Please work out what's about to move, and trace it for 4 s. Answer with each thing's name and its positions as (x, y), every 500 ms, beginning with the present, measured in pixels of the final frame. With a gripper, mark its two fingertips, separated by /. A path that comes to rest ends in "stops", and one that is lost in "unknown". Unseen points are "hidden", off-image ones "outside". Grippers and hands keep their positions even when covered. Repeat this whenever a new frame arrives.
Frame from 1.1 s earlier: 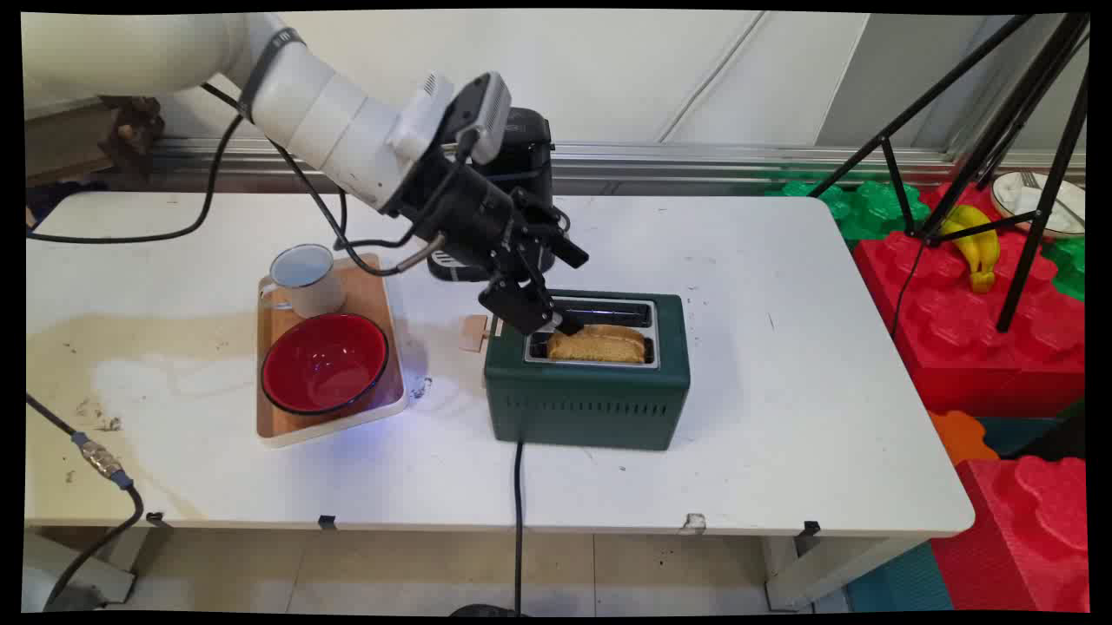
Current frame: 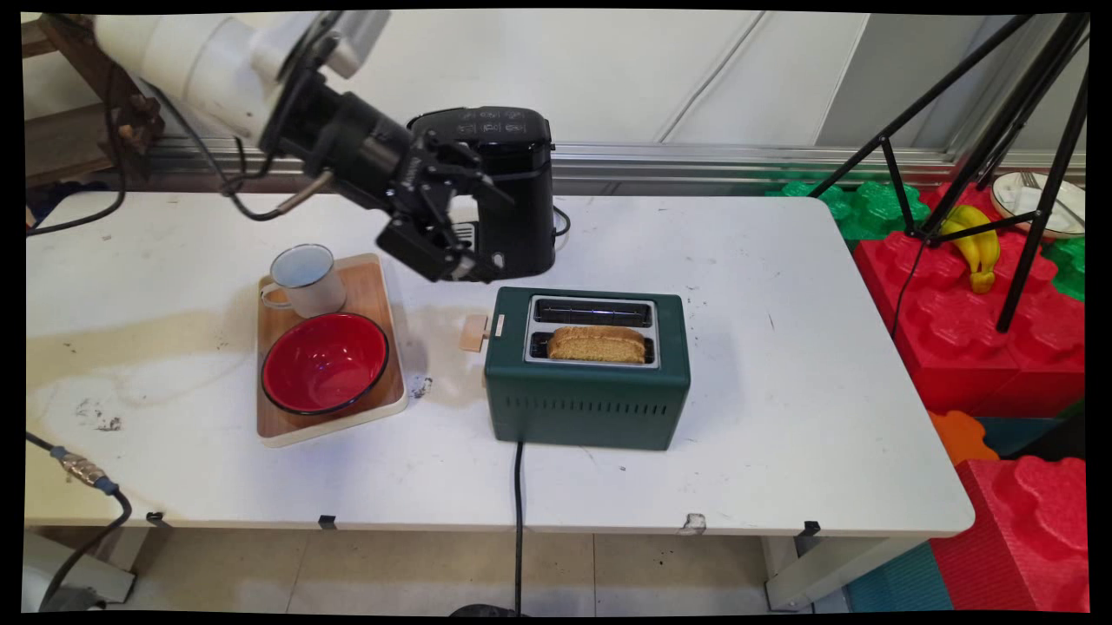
beige toaster lever: (473, 333) (473, 333) (473, 333) (473, 333) (473, 333) (473, 333) (473, 339) (474, 350) (476, 358)
black robot gripper: (492, 274)/(507, 205) (450, 292)/(470, 224) (444, 306)/(463, 240) (453, 313)/(469, 260) (463, 318)/(475, 285) (474, 322)/(480, 311) (481, 330)/(484, 323) (481, 341)/(485, 334) (481, 351)/(485, 344)

